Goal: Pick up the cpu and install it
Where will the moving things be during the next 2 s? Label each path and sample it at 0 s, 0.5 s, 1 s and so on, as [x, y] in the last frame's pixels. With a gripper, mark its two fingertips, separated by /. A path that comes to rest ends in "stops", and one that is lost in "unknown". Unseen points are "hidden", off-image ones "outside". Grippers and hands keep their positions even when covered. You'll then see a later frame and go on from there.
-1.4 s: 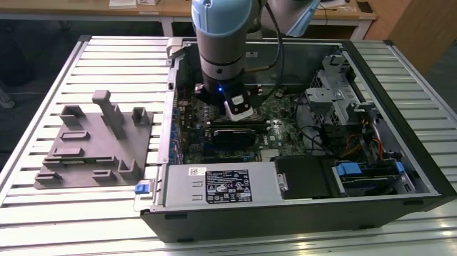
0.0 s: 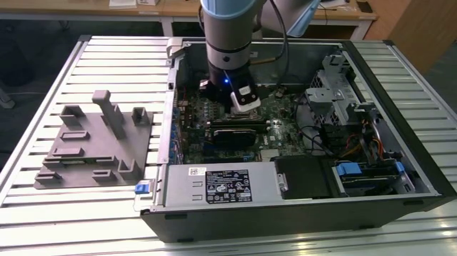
gripper: [228, 113]/[228, 113] [232, 110]/[232, 110] [236, 108]/[236, 108] [240, 107]/[240, 107] [244, 106]/[243, 106]

